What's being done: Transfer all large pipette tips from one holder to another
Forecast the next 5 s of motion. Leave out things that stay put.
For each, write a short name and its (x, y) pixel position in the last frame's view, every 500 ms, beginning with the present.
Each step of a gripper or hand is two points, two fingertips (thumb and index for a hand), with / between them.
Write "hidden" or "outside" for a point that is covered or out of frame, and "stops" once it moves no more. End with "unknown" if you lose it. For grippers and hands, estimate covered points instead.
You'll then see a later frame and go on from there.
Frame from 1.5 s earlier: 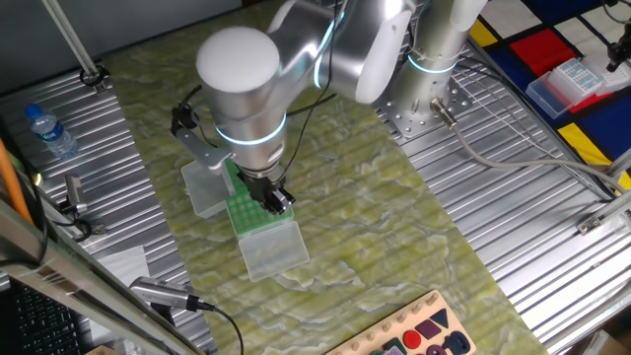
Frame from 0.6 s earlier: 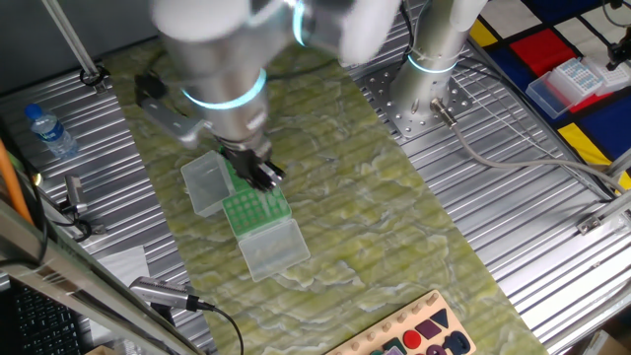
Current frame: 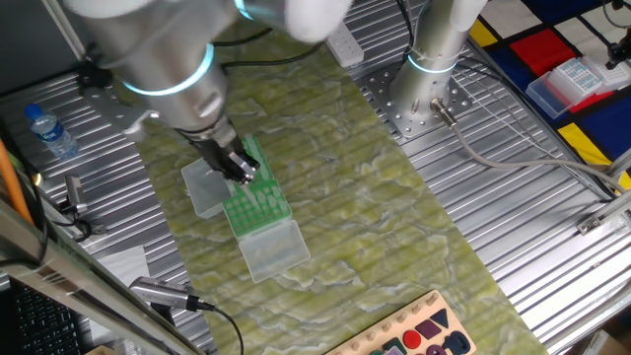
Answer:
large clear pipette tip: (250, 196) (244, 179) (238, 162) (234, 148) (238, 146) (243, 148) (245, 150) (251, 160) (251, 160) hidden hidden
gripper: (240, 176)/(236, 173) (235, 157)/(231, 155) (228, 137)/(224, 135) (228, 132)/(224, 131) (233, 132)/(229, 131) (236, 133)/(232, 132) (238, 133)/(233, 132) (245, 141)/(226, 136) (247, 162)/(239, 158) (258, 185)/(252, 179) (264, 199)/(259, 193)

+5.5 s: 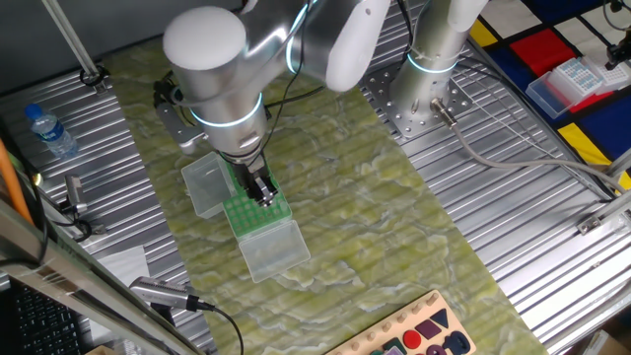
large clear pipette tip: (267, 205) (267, 205) (267, 205) (268, 206) (269, 207) (266, 204) (258, 200) (251, 191) (246, 176) (245, 166) (240, 158)
gripper: (263, 201)/(258, 195) (261, 203)/(256, 196) (261, 204)/(256, 197) (264, 202)/(259, 195) (262, 200)/(260, 196) (257, 197)/(254, 194) (247, 185)/(244, 182) (242, 171)/(239, 168) (235, 157)/(232, 154) (234, 147)/(230, 144) (229, 141)/(225, 138)

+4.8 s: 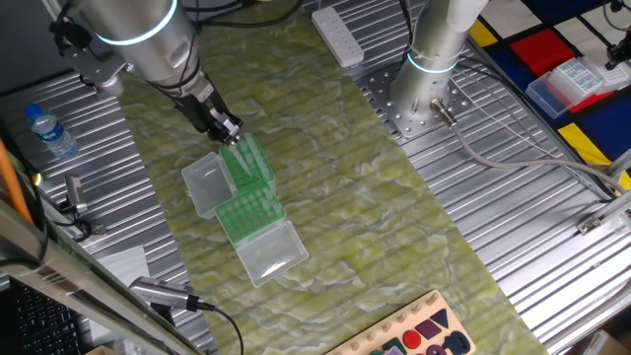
large clear pipette tip: (241, 161) (240, 153) (243, 151) (246, 154) (248, 157) (255, 166) hidden hidden hidden hidden hidden
human hand: outside outside outside outside outside outside (595, 59)/(583, 59) (599, 58)/(588, 57) (607, 56)/(598, 54) (615, 53)/(607, 50) outside
gripper: (231, 144)/(227, 141) (232, 138)/(228, 136) (235, 140)/(231, 138) (240, 142)/(236, 140) (241, 143)/(237, 141) (248, 149)/(232, 141) (255, 172)/(241, 162) (261, 192)/(248, 180) (264, 203)/(252, 191) (264, 206)/(258, 199) (266, 208)/(260, 201)

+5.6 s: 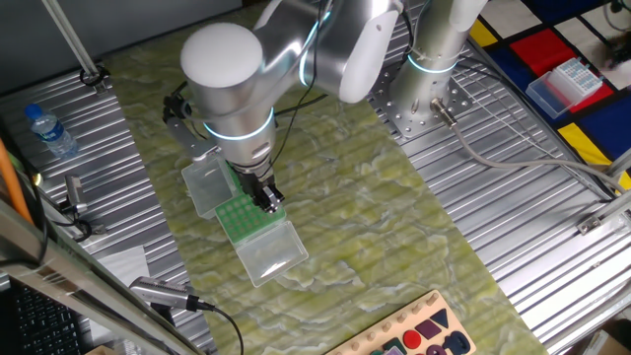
large clear pipette tip: (272, 209) (275, 212) (275, 212) (269, 206) (261, 197) (250, 188) (244, 176) (236, 158) (229, 146) (225, 139) (221, 132)
white tip box with clear lid: (564, 88) (564, 88) (564, 88) (564, 88) (566, 72) (571, 33) (604, 14) (601, 23) (584, 37) (563, 49) (541, 62)
human hand: outside outside (597, 25)/(586, 30) outside outside (586, 10)/(574, 14) outside (608, 32)/(597, 22) outside outside outside
gripper: (267, 209)/(262, 202) (268, 208)/(263, 202) (266, 203)/(264, 200) (261, 197)/(259, 194) (250, 185)/(248, 182) (239, 174)/(236, 171) (234, 161)/(231, 158) (226, 144)/(222, 142) (219, 130)/(215, 129) (214, 121)/(209, 120) (213, 119)/(209, 118)

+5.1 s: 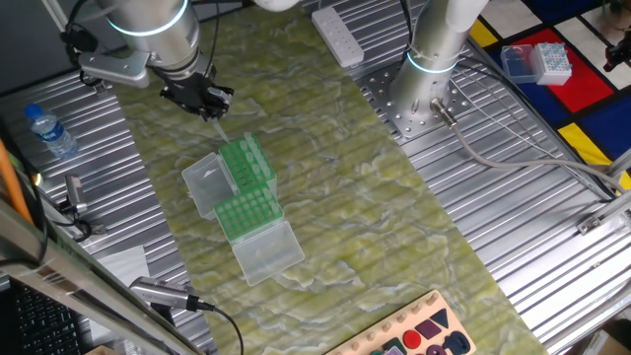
large clear pipette tip: (220, 130) (223, 129) (225, 131) (230, 139) (237, 149) (237, 149) (237, 149) (237, 149) (237, 149) hidden hidden
gripper: (214, 119)/(209, 118) (218, 118)/(214, 117) (221, 120)/(217, 119) (222, 121)/(218, 120) (227, 126)/(213, 123) (228, 130)/(215, 125) (229, 129)/(215, 125) (229, 129)/(215, 125) (230, 130)/(214, 125) (246, 159)/(237, 155) (253, 178)/(246, 173)

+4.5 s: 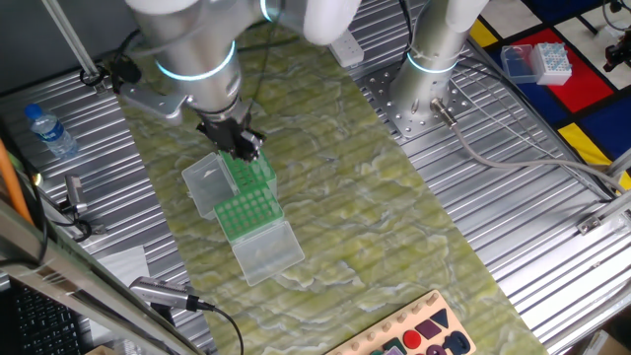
white tip box with clear lid: (536, 64) (536, 64) (536, 64) (545, 73) (558, 88) (564, 94) stops
human hand: outside (582, 65)/(570, 75) (564, 59)/(553, 70) outside outside outside outside outside outside outside outside
gripper: (247, 162)/(239, 158) (255, 182)/(248, 177) (272, 202)/(266, 196) (276, 205)/(270, 199) (281, 206)/(275, 200) (282, 208)/(275, 202) (281, 208)/(276, 204) (280, 204)/(277, 201) (279, 200)/(276, 198) (277, 196)/(273, 193) (261, 177)/(258, 175)

